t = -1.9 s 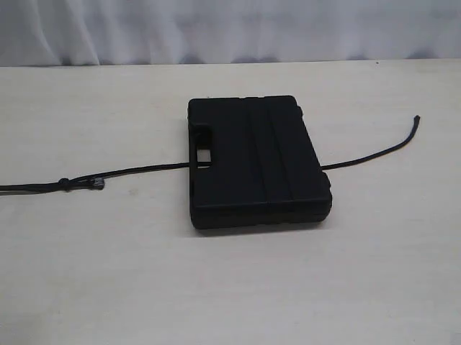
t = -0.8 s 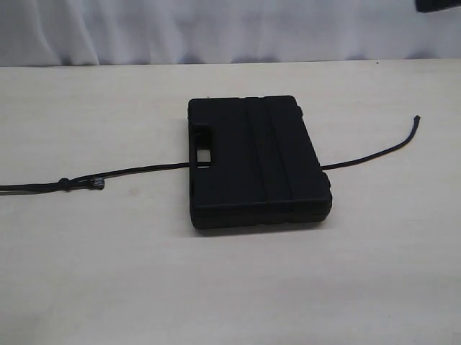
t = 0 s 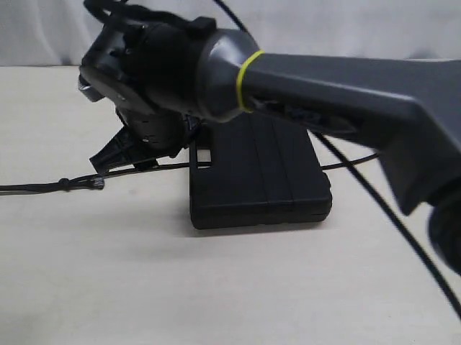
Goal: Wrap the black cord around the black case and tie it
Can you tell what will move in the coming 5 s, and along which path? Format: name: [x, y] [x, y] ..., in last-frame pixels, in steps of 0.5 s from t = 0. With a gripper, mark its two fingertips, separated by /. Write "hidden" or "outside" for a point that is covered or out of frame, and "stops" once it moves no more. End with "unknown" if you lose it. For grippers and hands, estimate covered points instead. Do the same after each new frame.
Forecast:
black plastic case: [257, 162] [257, 162] [257, 162] [257, 162] [256, 157] [264, 147] [298, 128] [332, 110] [339, 107] stops
robot's right gripper: [155, 157]/[185, 140] [171, 155]/[198, 141] [176, 155]/[202, 145] [183, 168]/[202, 160] [192, 165]/[202, 161] [197, 131]/[210, 126] [245, 83]/[261, 79] [321, 60]/[336, 57] [340, 64]/[354, 59] [331, 65]/[346, 60] [331, 66]/[346, 60]

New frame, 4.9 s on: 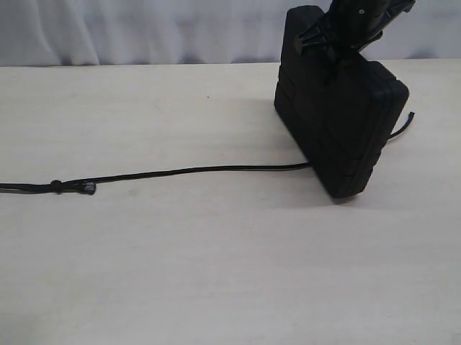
robot's left gripper: outside outside outside outside outside outside outside outside outside outside [47, 187]/[53, 213]
robot's right gripper: [331, 65]/[346, 59] [331, 65]/[346, 59] [323, 65]/[346, 57] [328, 62]/[345, 56] [327, 53]/[345, 47] stops

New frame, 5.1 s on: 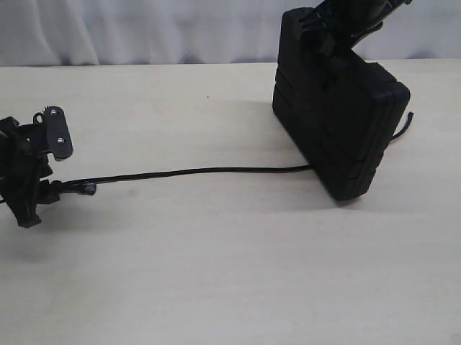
black cord with knotted loop: [182, 172] [182, 172] [184, 166] [227, 162] [254, 183] [252, 186] [252, 186] [255, 179] [267, 141] [276, 121] [276, 120]
robot's left gripper: [47, 174]/[53, 200] [48, 174]/[47, 201] [55, 183]/[55, 187] [154, 193]/[155, 196] [213, 183]/[232, 175] [202, 137]/[209, 164] [222, 181]/[196, 205] [226, 200]/[204, 210] [218, 142]/[219, 143] [230, 106]/[232, 107] [214, 119]/[215, 120]

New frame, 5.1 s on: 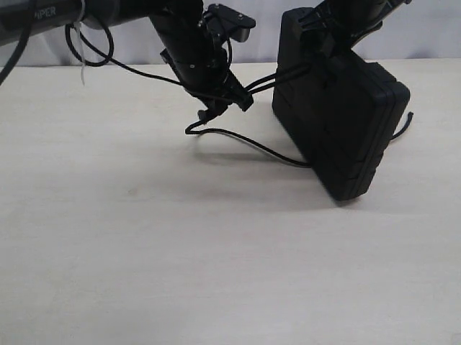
black cord with knotted loop: [275, 120] [279, 121] [283, 121] [288, 119] [293, 112] [299, 110] [302, 119] [297, 126] [294, 129] [285, 135] [268, 145]
robot's left gripper: [220, 109]/[222, 110] [233, 114]/[234, 115] [247, 116]/[248, 117] [265, 108]/[266, 108] [223, 74]/[225, 75] [242, 28]/[243, 30] [241, 50]/[242, 51] [257, 60]/[257, 62] [260, 74]/[261, 76] [256, 75]/[273, 107] [227, 123]/[245, 149]
robot's right gripper: [328, 54]/[343, 49] [328, 54]/[343, 49] [322, 55]/[338, 51] [320, 56]/[335, 52] [320, 56]/[335, 52] [319, 59]/[334, 55] [319, 59]/[334, 55] [320, 61]/[335, 57] stops

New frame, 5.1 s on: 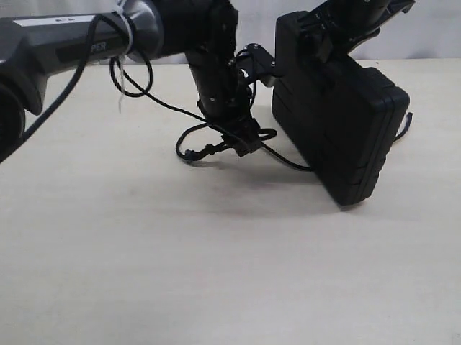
black cord with knotted loop: [265, 147] [267, 160] [267, 160] [267, 160] [267, 160] [267, 160] [268, 157] [273, 151] [277, 145] [281, 135] [283, 120]
robot's left gripper: [229, 130]/[247, 154] [240, 134]/[257, 154] [243, 135]/[260, 156] [243, 135]/[260, 156] [241, 136]/[257, 157] [240, 138]/[256, 159] [212, 142]/[223, 166] [217, 156]/[209, 184] [226, 174]/[226, 180] [240, 104]/[243, 110] [240, 84]/[245, 89]
robot's right gripper: [322, 62]/[336, 58] [323, 70]/[343, 67] [320, 50]/[340, 47] [324, 50]/[344, 47] [327, 43]/[347, 40] [328, 57]/[349, 53] stops

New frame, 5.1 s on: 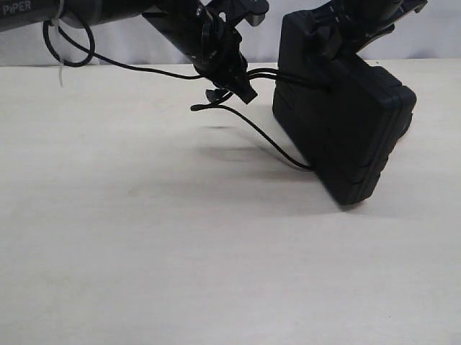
black cord with knotted loop: [284, 117] [284, 109] [295, 109] [310, 111] [324, 112] [312, 115] [300, 118] [296, 119] [295, 119] [297, 118] [303, 116]
robot's left gripper: [241, 81]/[245, 87] [241, 65]/[247, 70] [247, 70]/[252, 76] [277, 63]/[280, 71] [302, 84]/[304, 93] [322, 73]/[325, 82] [306, 49]/[320, 90] [257, 69]/[272, 109] [255, 90]/[265, 126] [269, 92]/[272, 99] [291, 89]/[294, 96]

